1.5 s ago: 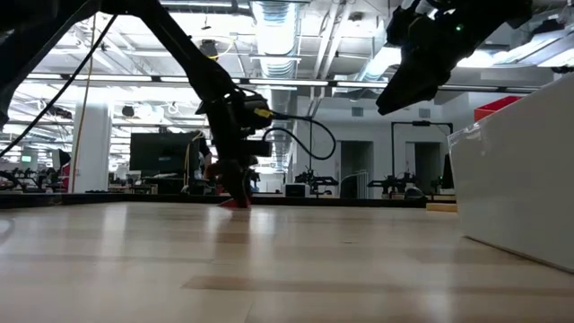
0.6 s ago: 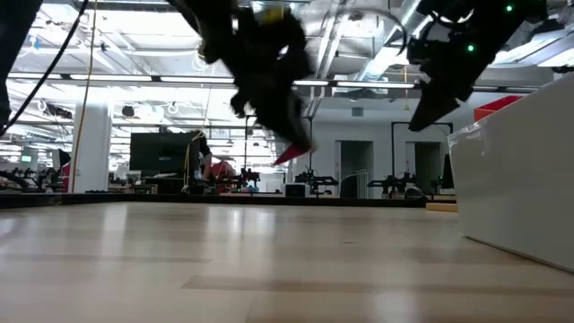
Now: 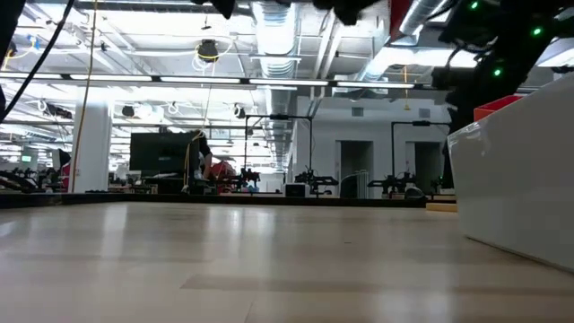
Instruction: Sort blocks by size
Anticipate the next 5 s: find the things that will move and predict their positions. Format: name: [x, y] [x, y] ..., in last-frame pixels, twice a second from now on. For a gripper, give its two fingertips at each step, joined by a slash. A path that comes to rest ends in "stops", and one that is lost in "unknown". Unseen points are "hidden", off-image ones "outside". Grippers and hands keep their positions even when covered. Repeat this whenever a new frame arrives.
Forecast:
flat red block: [401, 13] [442, 45] [482, 77] [515, 102] [515, 102] [515, 102] [515, 102] [512, 102] hidden hidden hidden
natural wooden block: [446, 207] [446, 207] [446, 207] [446, 207] [446, 207] [446, 207] [446, 207] [443, 207] [436, 207] stops
robot's left gripper: outside [502, 2]/outside [550, 57]/[569, 34] [494, 40]/[500, 23] [393, 72]/[395, 65] [362, 115]/[361, 112] [353, 123]/[352, 122] [346, 134]/[346, 131] [344, 137]/[344, 134] [330, 132]/[329, 127] [306, 125]/[305, 119]
robot's right gripper: [443, 156]/[449, 154] [437, 133]/[443, 134] [445, 132]/[450, 133] [448, 143]/[454, 142] [432, 171]/[439, 171] [440, 198]/[448, 197] [440, 202]/[448, 200] [442, 200]/[448, 199] [431, 198]/[434, 199] [423, 198]/[430, 198] [423, 203]/[430, 203]

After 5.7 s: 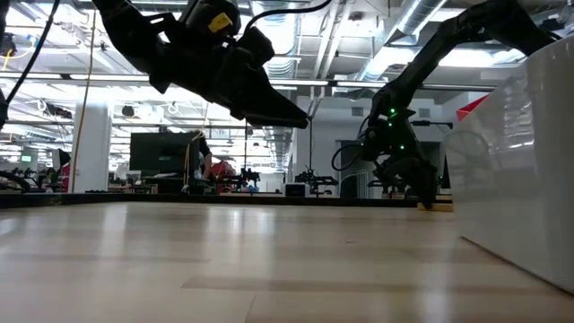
natural wooden block: [438, 207] [431, 204] hidden hidden hidden [513, 65] hidden hidden hidden hidden hidden
white plastic bin: [522, 168] [522, 168] [522, 168] [522, 168] [522, 168] [518, 167] [504, 164] [506, 165] [506, 165] [506, 165] [525, 171]
large red block: [478, 109] [478, 109] [478, 109] [478, 109] [478, 109] [470, 107] [440, 104] [441, 107] [441, 107] [441, 107] [492, 105]
robot's left gripper: [307, 124]/[306, 119] [305, 126]/[305, 120] [304, 129]/[304, 123] [304, 130]/[303, 124] [304, 128]/[304, 124] [311, 114]/[313, 107] [311, 113]/[314, 105] [317, 102]/[313, 86] [375, 140]/[380, 127] [387, 174]/[393, 162] [438, 198]/[450, 190]
robot's right gripper: [427, 207]/[430, 207] [425, 203]/[428, 203] [427, 184]/[430, 184] [455, 148]/[458, 148] [542, 107]/[543, 114] [531, 71]/[521, 89] [550, 115]/[525, 139] outside outside outside outside

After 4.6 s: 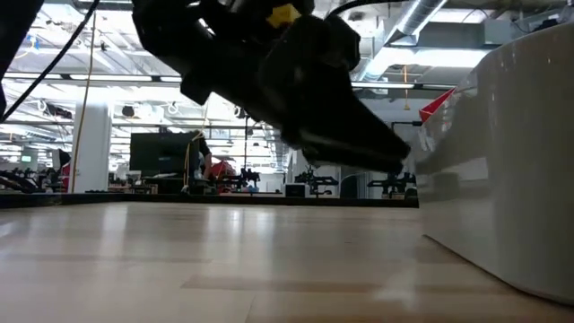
white plastic bin: [506, 165] [530, 172] stops
large red block: [441, 107] [505, 104] stops
robot's left gripper: [401, 168]/[408, 155] [443, 195]/[455, 186] [457, 175]/[474, 149] [505, 82]/[549, 40] [449, 30]/[469, 4] [291, 16]/[294, 7] [221, 68]/[221, 64] [184, 98]/[183, 95] [172, 118]/[171, 116] [163, 142]/[162, 142] [138, 186]/[136, 187]
robot's right gripper: outside outside outside outside outside [522, 27]/[514, 46] [464, 37]/[458, 48] [460, 39]/[453, 47] [455, 55]/[450, 62] [449, 83]/[445, 93] [449, 86]/[446, 96]

